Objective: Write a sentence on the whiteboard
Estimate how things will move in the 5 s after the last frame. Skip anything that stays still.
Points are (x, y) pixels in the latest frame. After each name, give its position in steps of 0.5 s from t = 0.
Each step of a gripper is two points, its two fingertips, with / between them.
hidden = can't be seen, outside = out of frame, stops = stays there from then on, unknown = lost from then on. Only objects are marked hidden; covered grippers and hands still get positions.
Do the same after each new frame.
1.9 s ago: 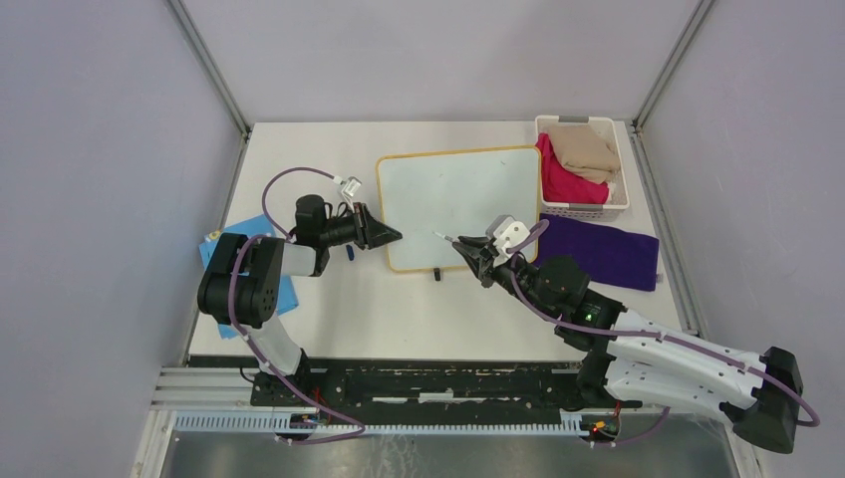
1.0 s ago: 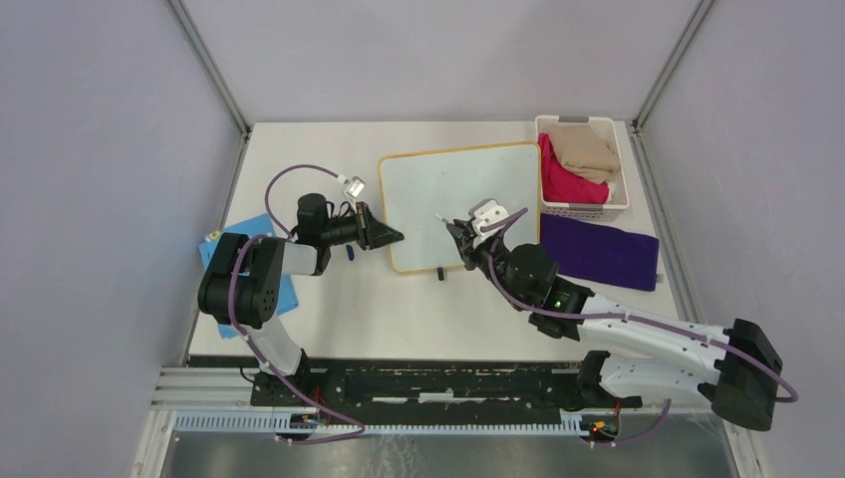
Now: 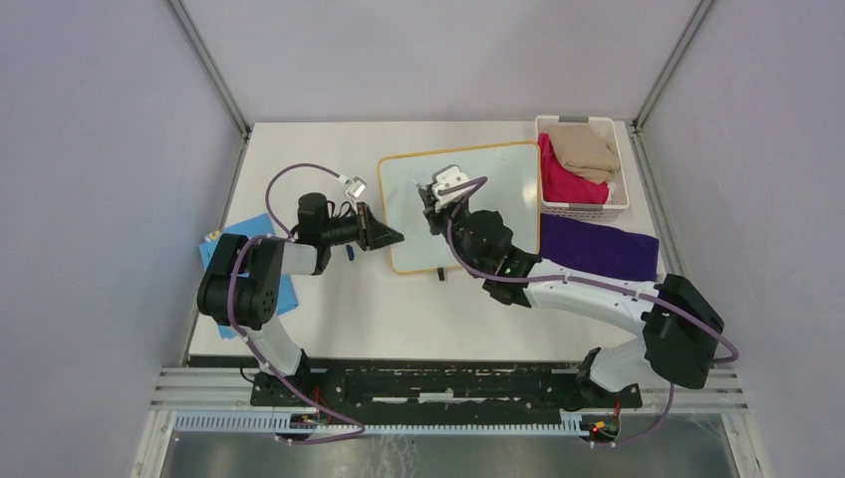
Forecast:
white marker pen: (425, 195) (416, 189) (415, 188) (420, 188) (425, 188) (424, 190) (425, 204) (410, 215) (429, 201) (435, 191) (429, 190)
robot's right gripper: (421, 188)/(424, 186) (411, 182)/(414, 180) (412, 182)/(415, 181) (418, 191)/(421, 189) (423, 185)/(426, 183) (422, 184)/(425, 182) (423, 198)/(426, 197) (407, 211)/(410, 209) (430, 190)/(434, 188) stops

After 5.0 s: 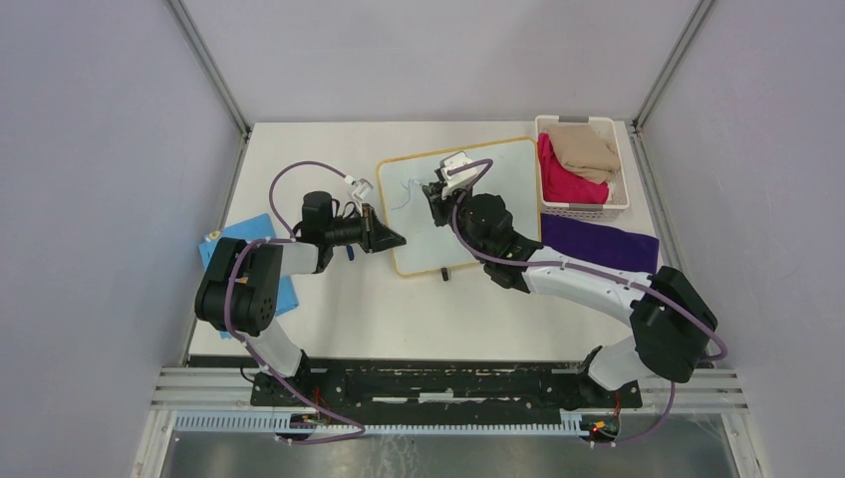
white marker pen: (429, 190) (430, 198) (437, 195) (435, 190) (431, 188) (439, 181) (441, 182) (445, 191) (455, 191) (456, 184) (453, 175)
robot's right gripper: (426, 185)/(429, 183) (429, 192)/(432, 191) (435, 190)/(439, 189) (434, 182)/(438, 180) (428, 183)/(431, 181) (436, 176)/(440, 174) (439, 177)/(443, 176) (442, 186)/(445, 185) (453, 187)/(456, 185) (453, 179)/(457, 178) (450, 169)/(454, 167)

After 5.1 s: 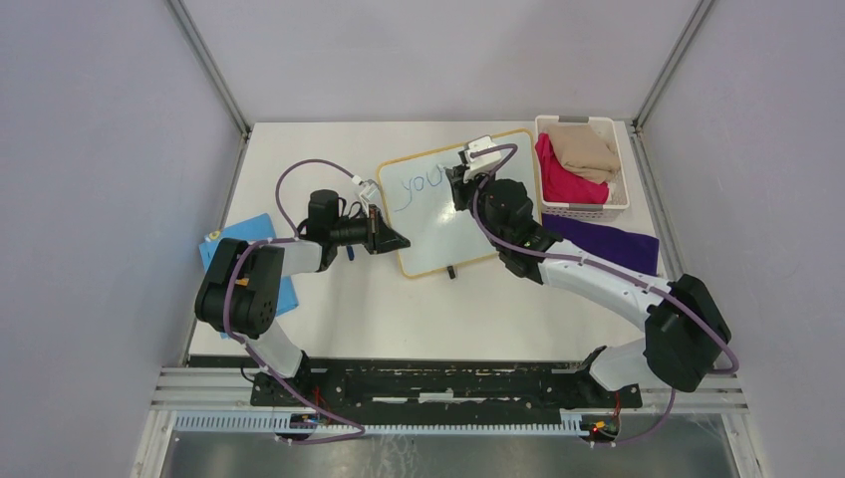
white marker pen: (453, 174) (477, 180) (483, 178) (479, 183) (479, 187) (493, 189) (499, 190) (495, 188) (492, 187) (491, 185) (494, 180)
robot's right gripper: (450, 169)/(454, 167) (481, 173)/(484, 172) (482, 170)/(486, 169) (475, 167)/(478, 166) (475, 186)/(478, 185) (491, 189)/(494, 188) (496, 178)/(499, 177) (491, 174)/(495, 173) (485, 176)/(489, 175) (490, 181)/(493, 181) (492, 174)/(496, 174)

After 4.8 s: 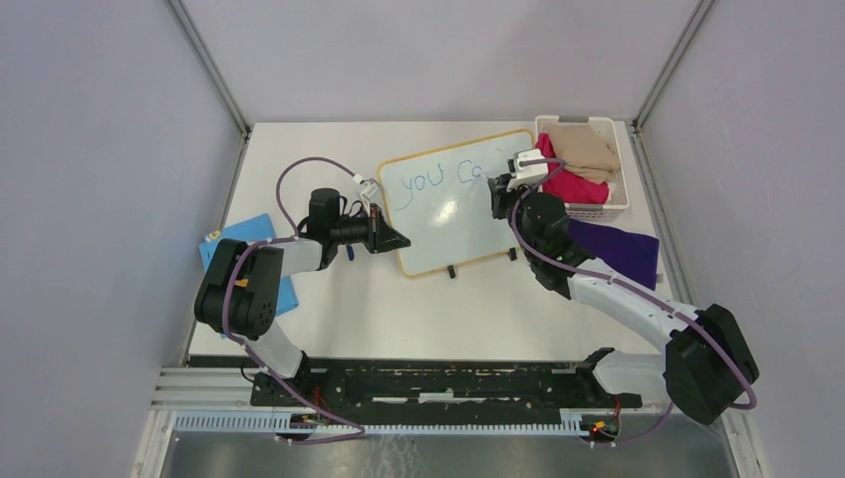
white marker pen: (494, 182) (494, 178) (496, 176) (498, 176) (499, 176) (500, 182) (500, 181) (500, 175) (506, 176) (511, 181) (494, 197)

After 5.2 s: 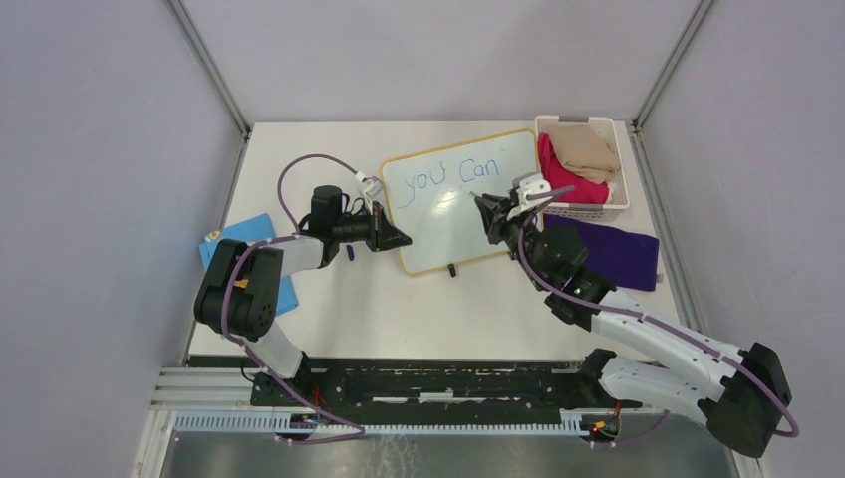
white marker pen: (485, 203) (456, 248) (448, 244) (441, 238) (442, 236) (449, 250) (447, 253) (444, 255) (443, 255) (446, 247) (447, 244)
robot's right gripper: (478, 197)/(481, 195) (449, 243)/(452, 241) (442, 237)/(445, 235) (437, 230)/(440, 229) (439, 230)/(442, 229) (446, 248)/(449, 246) (441, 241)/(444, 239) (436, 245)/(439, 243) (444, 252)/(447, 250) (445, 239)/(448, 237) (442, 242)/(445, 240)

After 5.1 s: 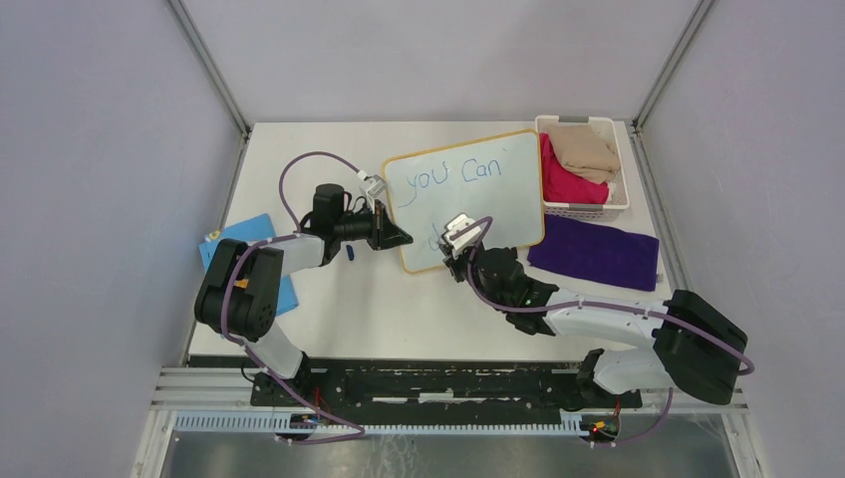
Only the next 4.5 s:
white marker pen: (446, 244) (443, 243) (439, 242) (444, 241) (451, 240) (456, 240) (454, 244) (462, 248) (464, 241) (458, 239)
robot's right gripper: (441, 243)/(444, 241) (438, 243)/(440, 241) (438, 240)/(441, 238) (444, 239)/(447, 237) (453, 237)/(456, 235) (453, 238)/(456, 236) (452, 241)/(455, 240) (460, 246)/(463, 244) (460, 235)/(463, 233) (454, 237)/(457, 235)

